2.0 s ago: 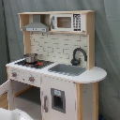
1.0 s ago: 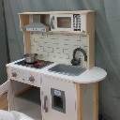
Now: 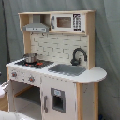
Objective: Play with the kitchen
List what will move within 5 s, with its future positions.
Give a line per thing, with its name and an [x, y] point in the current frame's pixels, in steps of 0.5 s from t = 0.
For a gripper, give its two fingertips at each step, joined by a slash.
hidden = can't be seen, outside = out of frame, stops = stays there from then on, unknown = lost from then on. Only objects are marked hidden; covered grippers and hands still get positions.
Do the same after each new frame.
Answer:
gripper: [0, 74]/[6, 83] [5, 75]/[11, 85] [7, 74]/[13, 84] [9, 72]/[15, 83] [12, 72]/[18, 83] [15, 73]/[21, 83] [18, 74]/[23, 84] [20, 75]/[26, 85] [22, 75]/[28, 85] [23, 74]/[29, 84] [25, 75]/[31, 85]

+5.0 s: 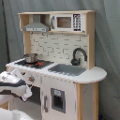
gripper: [25, 75]/[31, 85] [26, 77]/[32, 87] [27, 78]/[32, 88] [28, 77]/[33, 87] [30, 75]/[34, 85] [31, 77]/[33, 82] [31, 79]/[31, 79] stops

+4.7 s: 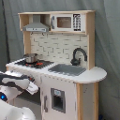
gripper: [31, 79]/[31, 79] [31, 79]/[31, 79] [31, 79]/[31, 79] [32, 79]/[32, 79] [27, 78]/[36, 80] [26, 76]/[35, 79] [25, 70]/[34, 73] [25, 66]/[34, 70] [22, 64]/[31, 68] [18, 60]/[27, 65] [17, 56]/[26, 62]

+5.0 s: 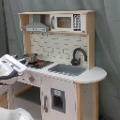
gripper: [17, 56]/[26, 62] [17, 53]/[25, 60] [17, 50]/[25, 58] [18, 47]/[24, 55] [18, 44]/[24, 53] [20, 42]/[25, 51] [21, 41]/[26, 50] [22, 41]/[26, 50] [23, 41]/[26, 50] [24, 42]/[26, 51] [24, 43]/[26, 52]

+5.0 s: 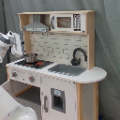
gripper: [24, 43]/[26, 52] [25, 44]/[26, 52] [28, 46]/[28, 53] [30, 48]/[31, 55] [32, 52]/[32, 58] [31, 55]/[31, 61] [31, 57]/[31, 62] [31, 56]/[31, 62] [31, 55]/[30, 61] [30, 55]/[30, 61] [30, 56]/[30, 62]

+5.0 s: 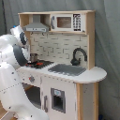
small silver pot: [31, 58] [31, 58] [31, 58] [31, 58] [31, 58] [33, 58] [36, 55] [38, 55] [40, 56] [42, 59] [45, 61]
gripper: [30, 56]/[30, 62] [31, 57]/[30, 62] [31, 57]/[30, 62] [30, 58]/[30, 60] [30, 59]/[30, 59] [33, 60]/[33, 60] [35, 57]/[35, 57] [36, 56]/[36, 56] [37, 57]/[37, 57] [38, 59]/[38, 59] [41, 61]/[41, 61]

